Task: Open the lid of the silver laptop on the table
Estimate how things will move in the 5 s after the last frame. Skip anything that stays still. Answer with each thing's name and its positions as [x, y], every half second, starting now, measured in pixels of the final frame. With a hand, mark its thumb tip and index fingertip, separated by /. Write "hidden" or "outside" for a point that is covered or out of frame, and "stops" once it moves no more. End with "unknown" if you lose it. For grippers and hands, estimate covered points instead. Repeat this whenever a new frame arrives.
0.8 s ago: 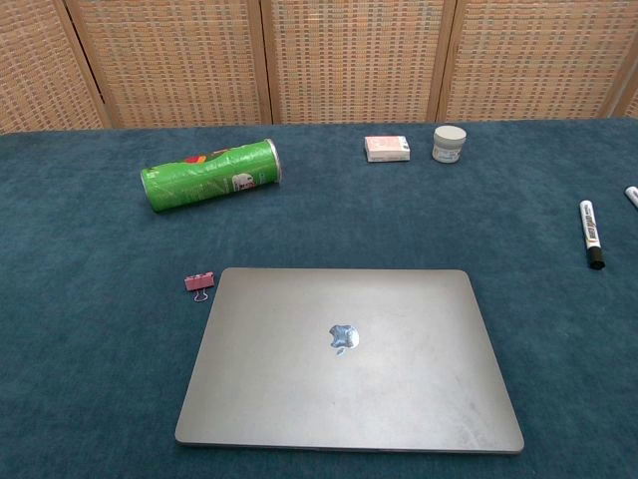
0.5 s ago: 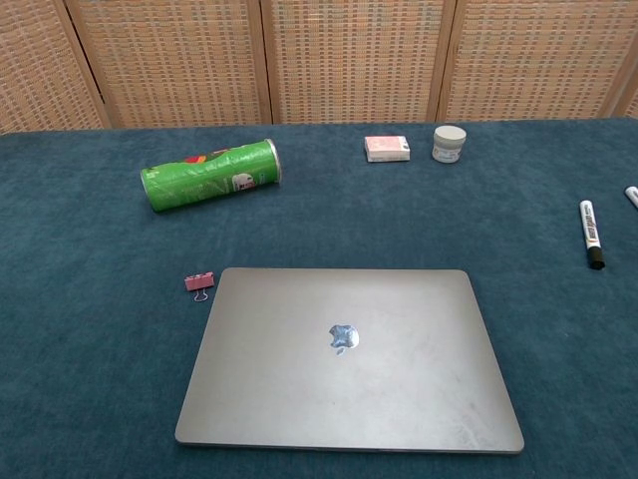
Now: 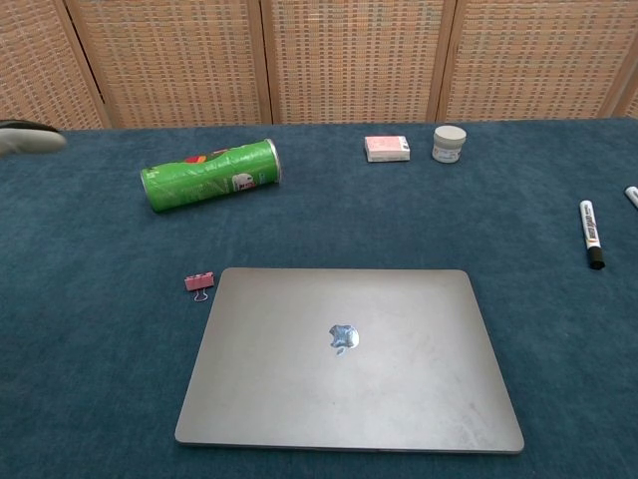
silver laptop: [347, 357] [347, 357] [347, 357] [347, 356] [348, 347] [351, 326] [357, 295] [354, 285] [349, 277] [346, 273] [345, 272]
left robot hand: [0, 294]/[66, 143] [217, 424]/[349, 282] [298, 447]/[430, 329] [362, 464]/[494, 363] [366, 447]/[489, 348] [376, 399]/[484, 317] [388, 314]/[482, 238] [383, 286]/[469, 208] [377, 269]/[459, 190] [373, 265]/[453, 187] [371, 261]/[449, 182]
right robot hand: outside outside outside outside outside outside outside [636, 294]/[591, 272] [593, 309]/[532, 294] [539, 316]/[465, 306] [519, 323]/[448, 311]

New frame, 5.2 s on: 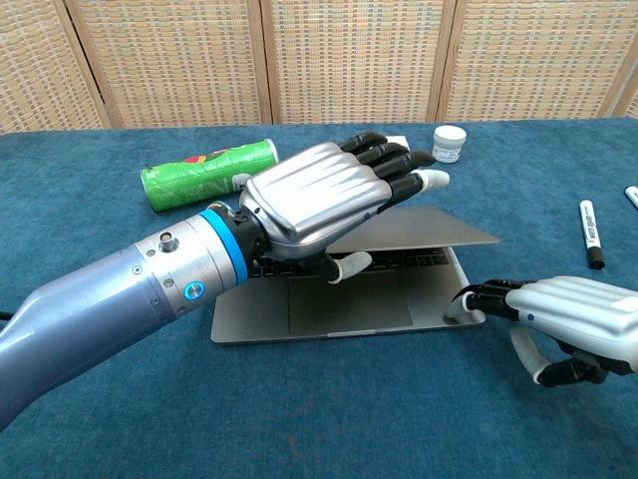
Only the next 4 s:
silver laptop: [345, 271] [344, 264] [342, 225] [340, 208] [338, 202] stops
left robot hand: [370, 258]/[449, 179] [347, 213]/[419, 134] [292, 150]/[348, 71] [277, 115]/[324, 37] [260, 95]/[297, 18] [259, 88]/[297, 9] [221, 16]/[257, 0] [77, 0]/[110, 0] outside
right robot hand: [515, 329]/[447, 316] [524, 327]/[456, 318] [527, 327]/[459, 318] [526, 328]/[458, 319] [530, 329]/[461, 320] [534, 329]/[466, 320] [543, 284]/[474, 264] outside outside

